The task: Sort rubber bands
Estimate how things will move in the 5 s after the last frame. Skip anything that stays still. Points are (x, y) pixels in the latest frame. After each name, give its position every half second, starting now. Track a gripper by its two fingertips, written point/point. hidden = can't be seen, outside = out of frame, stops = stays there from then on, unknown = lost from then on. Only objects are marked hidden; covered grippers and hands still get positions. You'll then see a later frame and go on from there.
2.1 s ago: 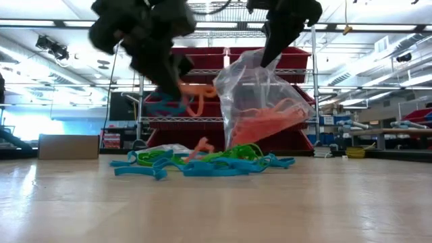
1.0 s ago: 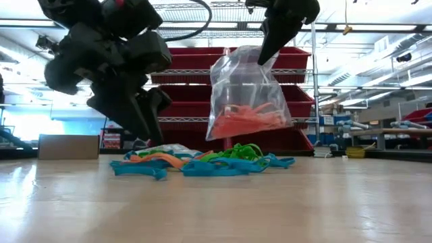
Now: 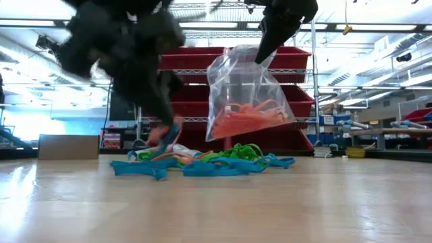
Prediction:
clear zip bag: (246, 96) (245, 95) (244, 94) (241, 93) (239, 91) (240, 92) (240, 92) (240, 91) (238, 91) stops
orange rubber band: (164, 132) (152, 150) (142, 163) (147, 161) (145, 143) (122, 110) (131, 121) (166, 164) (168, 166) (164, 124) (157, 69)
blue rubber band: (161, 146) (147, 154) (136, 161) stops
blue rubber band: (141, 172) (141, 172) (141, 172) (144, 172) (149, 157) (126, 148) (79, 173) (64, 177) (71, 177) (90, 134) (97, 113)
robot's left gripper: (171, 122)/(170, 122) (143, 120)/(135, 116) (120, 127)/(114, 125) (130, 154)/(105, 153) (129, 182)/(127, 182) (133, 62)/(133, 62) (128, 95)/(103, 80) (144, 121)/(121, 113) (139, 191)/(114, 190) (135, 164)/(134, 164) (141, 28)/(140, 27)
robot's right gripper: (257, 62)/(257, 62) (257, 62)/(257, 62) (254, 60)/(254, 60) (252, 59)/(252, 59) (251, 58)/(251, 58) (251, 58)/(251, 58) (251, 58)/(251, 58) (250, 57)/(250, 57) stops

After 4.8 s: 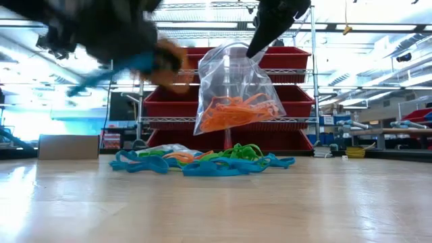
clear zip bag: (237, 90) (235, 88) (232, 85) (229, 82) (231, 89) (233, 93) (228, 91) (220, 89) (213, 85) (213, 78) (209, 73)
orange rubber band: (167, 66) (140, 73) (175, 41) (210, 9) (219, 28) (218, 83) (215, 108) (207, 105) (201, 102) (203, 97) (198, 91)
blue rubber band: (111, 73) (76, 174) stops
blue rubber band: (170, 162) (170, 162) (170, 162) (170, 162) (170, 162) (170, 162) (170, 162) (170, 162) (170, 162) (171, 163) (174, 118)
robot's left gripper: (157, 49)/(157, 48) (137, 63)/(131, 59) (170, 42)/(170, 42) (235, 1)/(235, 1) (231, 35)/(231, 34) (227, 38)/(224, 33) (222, 32)/(218, 22) (175, 26)/(165, 16) (173, 119)/(164, 114) (197, 169)/(192, 168) (187, 127)/(187, 127)
robot's right gripper: (248, 56)/(248, 56) (246, 55)/(246, 55) (245, 54)/(245, 54) (243, 46)/(243, 46) (245, 55)/(245, 55) (244, 55)/(244, 55) (246, 56)/(246, 56) (240, 63)/(240, 63) (225, 53)/(225, 53) (220, 50)/(220, 50) (216, 43)/(216, 43)

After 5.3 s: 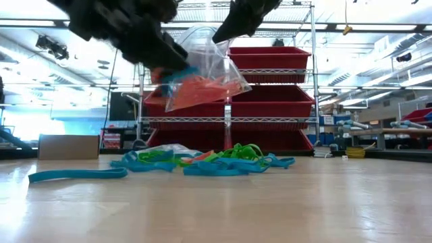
clear zip bag: (205, 70) (203, 70) (202, 72) (200, 75) (199, 75) (198, 74) (198, 74) (213, 74) (245, 34) (256, 47) (267, 61)
orange rubber band: (193, 88) (194, 87) (192, 89) (190, 91) (188, 91) (186, 90) (187, 90) (202, 92) (234, 53) (245, 66) (257, 79)
orange rubber band: (161, 80) (145, 103) (161, 67) (177, 31) (183, 27) (187, 35) (191, 48) (203, 81) (235, 41) (246, 54) (258, 68)
blue rubber band: (177, 78) (154, 118) (158, 142) (162, 166) (163, 173) stops
robot's left gripper: (187, 69)/(186, 69) (158, 115)/(155, 113) (164, 123)/(161, 121) (194, 42)/(194, 42) outside (207, 17)/(207, 17) (208, 24)/(205, 22) outside (191, 29)/(178, 17) (214, 126)/(209, 120) (203, 154)/(202, 152)
robot's right gripper: (214, 41)/(214, 41) (213, 40)/(213, 40) (213, 40)/(213, 40) (212, 41)/(212, 41) (206, 38)/(206, 38) (206, 36)/(206, 36) (207, 37)/(207, 37) (225, 46)/(225, 46) (265, 9)/(265, 9) (282, 36)/(282, 36) (282, 34)/(282, 34)

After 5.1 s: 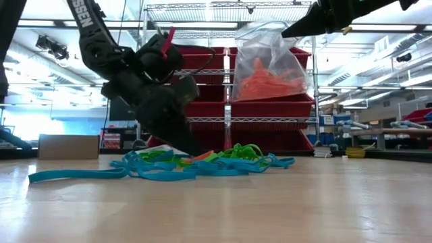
orange rubber band: (260, 82) (264, 84) (268, 86) (272, 88) (268, 86) (266, 86) (266, 86) (266, 85) (265, 82) (264, 82) (262, 86)
orange rubber band: (261, 72) (265, 73) (269, 75) (273, 77) (270, 75) (269, 74) (269, 75) (269, 73) (268, 71) (267, 70) (265, 74)
orange rubber band: hidden hidden hidden (212, 153) (219, 152) (216, 153) (212, 154) (215, 153) (215, 153) (215, 153) (211, 127)
orange rubber band: hidden hidden hidden hidden (215, 153) (212, 154) (210, 154) (211, 154) (211, 154) (210, 154) (208, 120)
robot's left gripper: (204, 158)/(202, 156) (223, 156)/(222, 153) (222, 149)/(222, 149) (216, 100)/(216, 100) (207, 158)/(203, 156) (220, 157)/(218, 154) (220, 137)/(220, 137) (210, 97)/(210, 97) (208, 163)/(207, 155) (217, 159)/(215, 151) (216, 150)/(216, 149)

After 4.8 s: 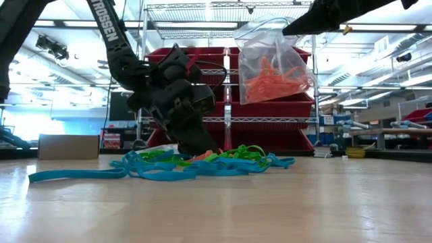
clear zip bag: (273, 62) (267, 73) (240, 84) (242, 84) (251, 81) (249, 78) (249, 80) (250, 83) (250, 82) (255, 83) (255, 84)
orange rubber band: (263, 81) (260, 93) (228, 103) (231, 104) (243, 103) (238, 100) (237, 99) (237, 102) (238, 102) (247, 105) (247, 105)
orange rubber band: (267, 70) (262, 82) (230, 90) (233, 91) (244, 92) (242, 88) (240, 88) (240, 90) (241, 90) (251, 94) (251, 96)
orange rubber band: (215, 154) (205, 86) (197, 77) (224, 115) (259, 164) stops
orange rubber band: (209, 154) (207, 70) (195, 61) (197, 62) (203, 66) (229, 7) (236, 35) (238, 32) (239, 44) (243, 56) (244, 68)
robot's left gripper: (218, 159)/(217, 155) (222, 58)/(222, 58) (207, 19)/(207, 19) (194, 43)/(194, 43) (202, 67)/(201, 67) (233, 8)/(233, 8) (239, 44)/(239, 44) (241, 29)/(242, 29) (239, 38)/(239, 38) (235, 49)/(235, 49) (228, 33)/(229, 32)
robot's right gripper: (282, 32)/(282, 32) (276, 42)/(276, 42) (247, 47)/(247, 47) (256, 53)/(256, 53) (258, 49)/(258, 49) (257, 46)/(257, 46) (257, 46)/(257, 46) (258, 50)/(258, 50) stops

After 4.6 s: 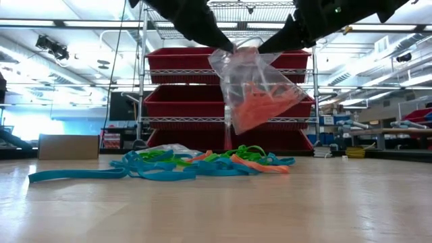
orange rubber band: (250, 106) (247, 105) (244, 104) stops
orange rubber band: (253, 95) (250, 96) (247, 97) stops
orange rubber band: (244, 58) (244, 70) (245, 83) (246, 95) (243, 95) (244, 95) (242, 93) (242, 93) (244, 93) stops
orange rubber band: (199, 157) (199, 157) (199, 157) (199, 157) (203, 149) (204, 40) (226, 10) (238, 35) (234, 36) (236, 61) (239, 82)
robot's left gripper: (234, 50)/(234, 49) (225, 24)/(226, 22) (198, 72)/(189, 67) (200, 139)/(192, 139) (208, 164)/(207, 165) (217, 32)/(217, 32) (234, 8)/(234, 8) (246, 38)/(246, 38) (242, 40)/(243, 35) (235, 51)/(236, 43) (238, 40)/(238, 29)

